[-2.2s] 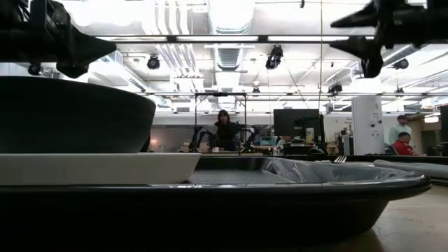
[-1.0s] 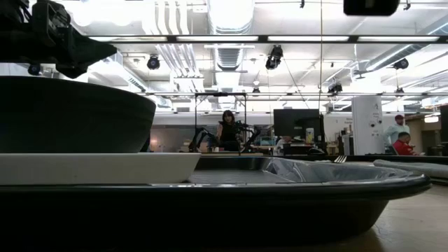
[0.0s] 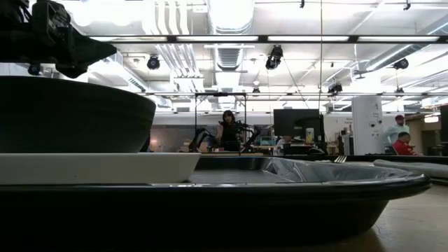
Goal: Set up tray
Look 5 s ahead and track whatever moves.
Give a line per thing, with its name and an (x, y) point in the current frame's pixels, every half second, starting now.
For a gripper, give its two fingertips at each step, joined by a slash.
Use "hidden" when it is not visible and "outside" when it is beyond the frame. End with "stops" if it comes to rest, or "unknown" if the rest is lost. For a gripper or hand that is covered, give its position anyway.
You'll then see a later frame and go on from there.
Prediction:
grey folded cloth napkin: (421, 169) (421, 169) (421, 169) (421, 169) (425, 169) (431, 164) (415, 137) (332, 111) (249, 84) (252, 105) (280, 102)
robot's right gripper: outside outside outside outside outside outside outside outside outside (269, 48)/(269, 48) (282, 44)/(282, 44)

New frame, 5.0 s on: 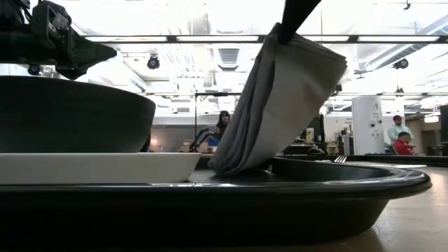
grey folded cloth napkin: (280, 102) (315, 119) (280, 105) (290, 116) (299, 153) (301, 162) (301, 162) (299, 163) (287, 165) (266, 168) (266, 168)
robot's right gripper: (282, 44)/(282, 44) (291, 53)/(291, 54) (251, 37)/(251, 37) (244, 30)/(250, 45) (229, 40)/(236, 66) (230, 127)/(229, 133) (227, 148)/(226, 149) (229, 168)/(229, 168) (223, 174)/(223, 174) (217, 165)/(217, 165) (245, 136)/(243, 140)

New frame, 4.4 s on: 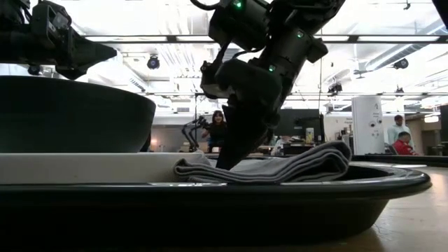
robot's right gripper: (218, 172)/(218, 172) (234, 140)/(233, 144) (266, 140)/(266, 140) (298, 168)/(298, 168) (284, 177)/(284, 177) (252, 74)/(254, 77) (380, 62)/(383, 74) outside outside outside outside

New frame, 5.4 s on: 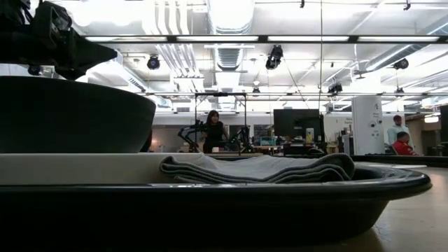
spoon with teal handle: hidden hidden (280, 99) (252, 127) (223, 155) (221, 161) (223, 166) stops
robot's right gripper: outside (393, 84)/(396, 87) (264, 105)/(268, 107) (206, 142)/(210, 144) (214, 158)/(218, 159) (202, 151)/(227, 162) (210, 69)/(231, 82) (298, 88)/(300, 89) (328, 129)/(330, 127) (321, 135)/(332, 132) (298, 142)/(312, 142)

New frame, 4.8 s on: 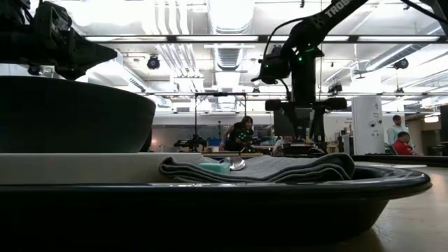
fork with pale handle: hidden hidden hidden hidden hidden (311, 139) (299, 120) (279, 90) (262, 101) (258, 140) (267, 156)
robot's right gripper: (297, 139)/(307, 139) (306, 154)/(324, 154) (309, 168)/(328, 169) (312, 167)/(320, 168) (317, 169)/(320, 169) (310, 151)/(312, 151) (302, 129)/(305, 129) (277, 92)/(280, 94) (254, 98)/(259, 101) (247, 142)/(253, 145) (254, 160)/(260, 163)

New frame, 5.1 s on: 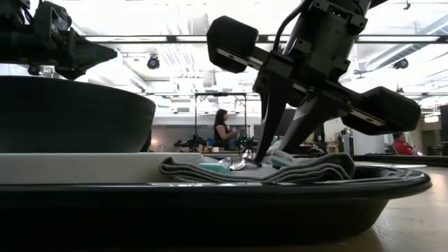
fork with pale handle: (270, 158) (260, 164) stops
table knife: (371, 166) (371, 166) (371, 166) (371, 166) (371, 166) (371, 166) (370, 166) (363, 166) (351, 161) (318, 131) (286, 95)
robot's right gripper: (261, 164)/(267, 167) (252, 158)/(271, 167) (233, 87)/(262, 106) (311, 101)/(330, 103) (307, 127)/(320, 126) (327, 139)/(325, 137) (338, 164)/(333, 162) (334, 171)/(329, 170) (326, 169)/(326, 168) (306, 137)/(305, 137) (275, 82)/(274, 82)

